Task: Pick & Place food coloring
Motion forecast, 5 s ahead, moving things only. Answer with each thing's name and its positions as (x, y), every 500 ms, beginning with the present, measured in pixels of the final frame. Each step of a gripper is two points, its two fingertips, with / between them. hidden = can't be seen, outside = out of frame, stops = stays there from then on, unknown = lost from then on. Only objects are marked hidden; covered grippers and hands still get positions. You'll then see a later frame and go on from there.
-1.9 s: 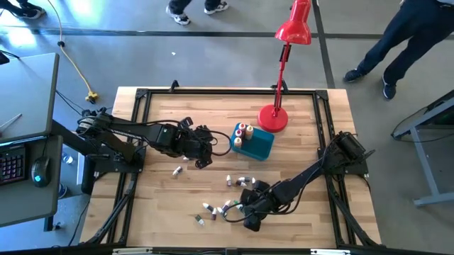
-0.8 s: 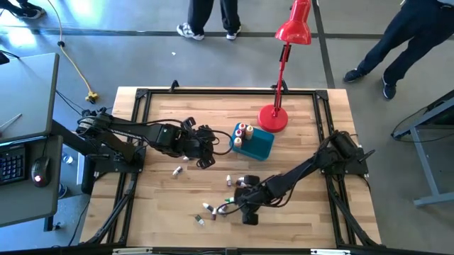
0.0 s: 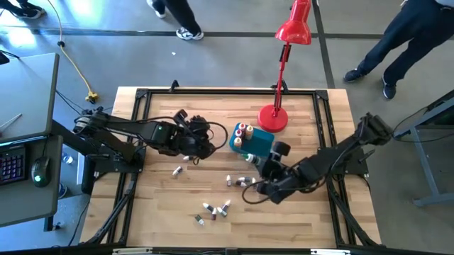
green food coloring bottle: (250, 158) (270, 149) (266, 154) (263, 155) (262, 152) stops
robot's left gripper: (207, 125)/(209, 127) (197, 129)/(199, 131) (225, 147)/(226, 150) (232, 142)/(232, 145) (236, 140)/(236, 143) (237, 145)/(236, 150) (239, 144)/(239, 153) (251, 145)/(250, 154) (260, 146)/(259, 155) stops
robot's right gripper: (256, 163)/(259, 157) (274, 153)/(277, 147) (273, 155)/(275, 149) (263, 161)/(262, 154) (262, 160)/(262, 154) (262, 157)/(261, 151) (262, 157)/(261, 151) (261, 157)/(261, 151) (261, 157)/(261, 151) (261, 156)/(261, 150) (265, 156)/(265, 150)

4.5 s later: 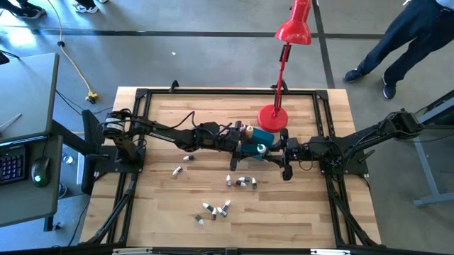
green food coloring bottle: (261, 149) (261, 149) (260, 149) (260, 148) (258, 147) (258, 146) (256, 142) (253, 136) (251, 135) (250, 137) (248, 139)
robot's left gripper: (260, 145)/(259, 155) (260, 144)/(259, 153) (261, 141)/(260, 151) (261, 142)/(260, 151) (261, 142)/(260, 152) (261, 146)/(260, 150) (261, 145)/(260, 151) (255, 134)/(256, 138) (253, 133)/(255, 137) (254, 142)/(258, 145) (249, 136)/(253, 138)
robot's right gripper: (261, 156)/(261, 150) (265, 156)/(265, 150) (264, 155)/(264, 149) (260, 155)/(259, 148) (257, 153)/(257, 147) (257, 153)/(257, 146) (257, 155)/(257, 146) (259, 152)/(261, 143) stops

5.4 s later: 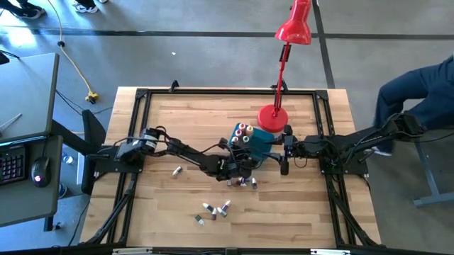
robot's left gripper: (245, 137)/(249, 139) (245, 133)/(250, 136) (245, 132)/(250, 136) (245, 134)/(250, 138) (246, 134)/(250, 138) (241, 130)/(247, 135) (242, 131)/(249, 137) (240, 118)/(246, 124) (204, 113)/(211, 121) (182, 148)/(187, 156) (171, 169)/(177, 176)
robot's right gripper: (263, 153)/(264, 143) (263, 153)/(264, 143) (263, 155)/(264, 145) (263, 154)/(264, 144) (260, 150)/(263, 141) (260, 153)/(262, 144) (260, 155)/(261, 145) (260, 166)/(260, 157) (253, 189)/(251, 181) stops

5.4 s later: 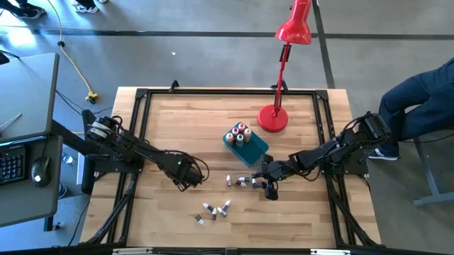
small white-capped bottle: hidden hidden hidden (240, 150) (247, 148) (258, 151) stops
robot's left gripper: (172, 168)/(177, 175) (174, 171)/(177, 175) (192, 171)/(192, 171) (234, 159)/(234, 159) (243, 153)/(243, 153) (239, 152)/(241, 157) (209, 132)/(210, 135) (200, 130)/(201, 132) (195, 129)/(196, 131) stops
robot's right gripper: (253, 186)/(252, 179) (253, 186)/(252, 179) (254, 189)/(253, 181) (266, 201)/(264, 195) (274, 200)/(274, 193) (271, 197)/(271, 190) (255, 177)/(258, 171) (255, 182)/(260, 176) (251, 183)/(257, 178) (253, 186)/(258, 180) (254, 187)/(258, 180)

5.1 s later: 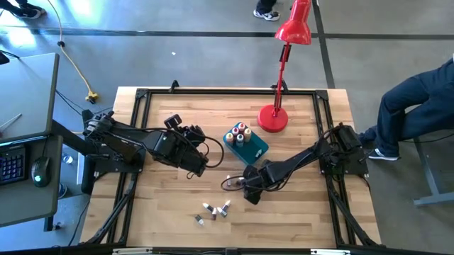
robot's left gripper: (194, 130)/(195, 132) (194, 130)/(195, 132) (193, 132)/(195, 134) (190, 131)/(192, 133) (178, 145)/(180, 146) (189, 155)/(190, 156) (190, 155)/(191, 156) (190, 155)/(191, 156) (189, 158)/(190, 159) (186, 155)/(188, 159) (183, 155)/(187, 162)
robot's right gripper: (255, 186)/(258, 180) (252, 180)/(253, 177) (247, 148)/(249, 145) (244, 152)/(247, 145) (240, 177)/(239, 169) (244, 184)/(243, 177) (246, 184)/(246, 177) (245, 182)/(245, 179) (253, 150)/(253, 147) (250, 149)/(251, 143) (245, 151)/(246, 144)

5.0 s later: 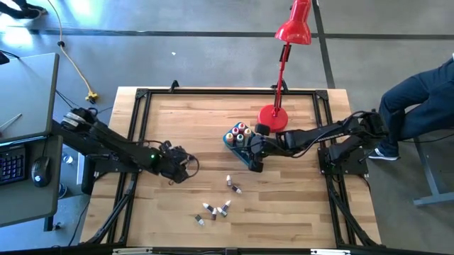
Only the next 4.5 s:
small white-capped bottle: (189, 158) hidden hidden hidden hidden hidden (253, 149) stops
robot's left gripper: (183, 155)/(187, 162) (190, 155)/(193, 162) (191, 153)/(194, 159) (208, 154)/(209, 156) (243, 152)/(243, 156) (253, 147)/(254, 156) (240, 147)/(240, 155) (215, 138)/(217, 145) (212, 139)/(214, 147) (211, 140)/(213, 148)
robot's right gripper: (245, 151)/(246, 144) (244, 152)/(246, 146) (244, 154)/(246, 148) (255, 156)/(257, 150) (271, 164)/(274, 158) (274, 169)/(276, 164) (267, 164)/(270, 158) (245, 185)/(245, 178) (237, 190)/(238, 184) (237, 188)/(238, 183)

